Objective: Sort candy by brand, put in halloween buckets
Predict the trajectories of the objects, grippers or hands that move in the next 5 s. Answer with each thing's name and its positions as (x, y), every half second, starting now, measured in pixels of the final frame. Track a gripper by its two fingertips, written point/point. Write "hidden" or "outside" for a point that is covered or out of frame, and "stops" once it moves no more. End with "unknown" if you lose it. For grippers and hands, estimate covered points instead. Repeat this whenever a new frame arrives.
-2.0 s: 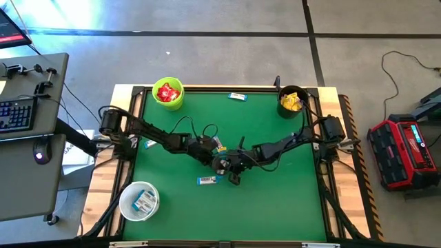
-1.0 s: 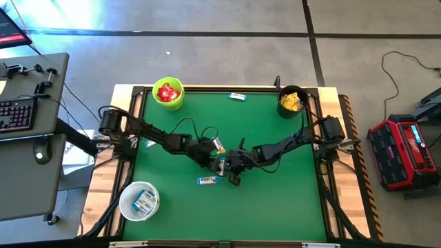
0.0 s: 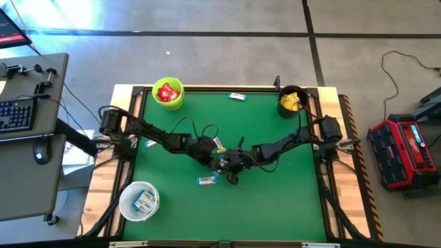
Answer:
white and blue candy bar: (219, 167) (217, 167) (215, 167) (214, 168) (214, 169) (214, 169) (214, 167) (214, 167) (214, 165) (195, 166) (158, 187)
robot's left gripper: (218, 167)/(222, 170) (219, 168)/(223, 171) (212, 165)/(217, 169) (213, 154)/(217, 158) (211, 160)/(214, 165) (211, 162)/(213, 166) (214, 163)/(216, 167) (215, 164)/(215, 166) (214, 162)/(214, 163) (198, 162)/(198, 162) (159, 182)/(159, 183)
robot's right gripper: (224, 169)/(224, 169) (225, 169)/(225, 169) (225, 169)/(225, 169) (222, 171)/(222, 171) (219, 179)/(219, 179) (218, 178)/(218, 178) (217, 174)/(217, 174) (217, 174)/(217, 174) (216, 173)/(216, 173) (217, 168)/(217, 168) (217, 166)/(217, 166)

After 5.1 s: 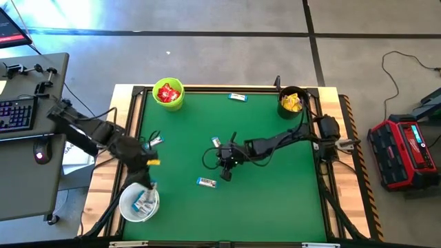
white and blue candy bar: (150, 192) (146, 195) (143, 198) (144, 200) stops
robot's left gripper: (153, 187)/(153, 187) (138, 192)/(138, 192) (140, 196)/(140, 198) (136, 196)/(138, 201) (142, 190)/(143, 196) (160, 172)/(160, 179) (182, 142)/(185, 147) (185, 135)/(188, 139) stops
robot's right gripper: (216, 164)/(216, 164) (216, 162)/(216, 162) (216, 162)/(216, 162) (215, 163)/(217, 159) (219, 152)/(223, 145) (233, 118)/(237, 113) (246, 101)/(251, 96) (245, 99)/(251, 98) (242, 98)/(248, 97) (244, 100)/(247, 94) (245, 103)/(247, 96)

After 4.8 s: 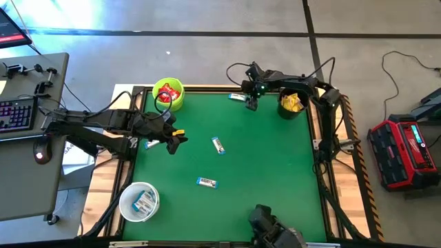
white and blue candy bar: (238, 97) (238, 97) (237, 99) (238, 99) (234, 101) (228, 110) (225, 118) (226, 129) stops
robot's left gripper: (185, 134)/(187, 138) (184, 134)/(187, 138) (184, 134)/(187, 139) (185, 135)/(188, 138) (185, 128)/(189, 132) (187, 130)/(191, 133) (199, 124)/(204, 128) (208, 120)/(212, 126) stops
robot's right gripper: (245, 103)/(247, 96) (242, 102)/(244, 95) (244, 103)/(244, 100) (246, 102)/(246, 102) (242, 101)/(242, 101) (234, 108)/(234, 108) (229, 109)/(229, 109) (230, 110)/(230, 110) (227, 128)/(229, 121) (223, 132)/(225, 125) (225, 134)/(226, 127)

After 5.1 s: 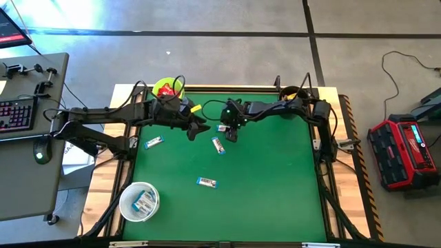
white and blue candy bar: (225, 129) (225, 128) (218, 119) (210, 108) (215, 129) (216, 133) (216, 133) (216, 134) (216, 134) (216, 135) (214, 125)
robot's left gripper: (206, 121)/(210, 127) (205, 122)/(209, 128) (194, 110)/(198, 117) (193, 108)/(197, 114) (194, 108)/(199, 115) (193, 118)/(196, 125) (194, 123)/(195, 128) stops
robot's right gripper: (225, 133)/(226, 127) (225, 130)/(225, 128) (219, 122)/(219, 122) (212, 107)/(212, 107) (209, 106)/(209, 106) (224, 126)/(224, 124) (225, 136)/(226, 129) (223, 133)/(223, 126) (223, 135)/(223, 131) (224, 134)/(224, 134) (221, 127)/(221, 127)

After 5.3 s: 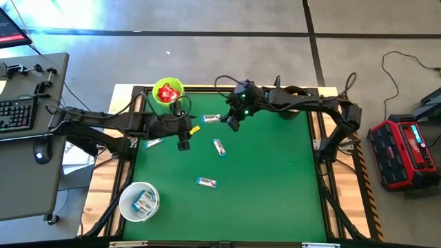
white and blue candy bar: (212, 118) (209, 122) (205, 124) (206, 123) (204, 122) (202, 121) (200, 123) (200, 125) (180, 144) (153, 182) (146, 194)
robot's left gripper: (196, 118)/(198, 127) (204, 115)/(205, 125) (204, 116)/(204, 126) (204, 118)/(204, 125) (204, 119)/(204, 126) (203, 115)/(205, 124) (203, 118)/(204, 122) (202, 119)/(203, 123) (187, 139)/(187, 141) (154, 181)/(153, 182) (134, 197)/(134, 198)
robot's right gripper: (221, 121)/(221, 121) (220, 125)/(220, 125) (215, 129)/(215, 129) (214, 129)/(214, 129) (212, 126)/(212, 126) (210, 124)/(210, 124) (210, 124)/(210, 124) (211, 124)/(212, 123) (220, 121)/(222, 118) stops

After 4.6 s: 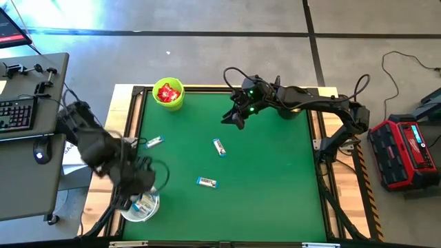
robot's left gripper: (148, 189)/(147, 190) (132, 197)/(132, 198) (128, 201)/(127, 204) (130, 198)/(129, 205) (142, 178)/(142, 178) (158, 146)/(159, 148) (161, 136)/(163, 142) (159, 134)/(162, 141) (159, 134)/(163, 141) (159, 137)/(162, 142) (160, 140)/(160, 140)
robot's right gripper: (222, 122)/(223, 118) (222, 122)/(223, 118) (222, 122)/(223, 117) (222, 122)/(223, 117) (223, 119)/(223, 119) (224, 129)/(224, 129) stops

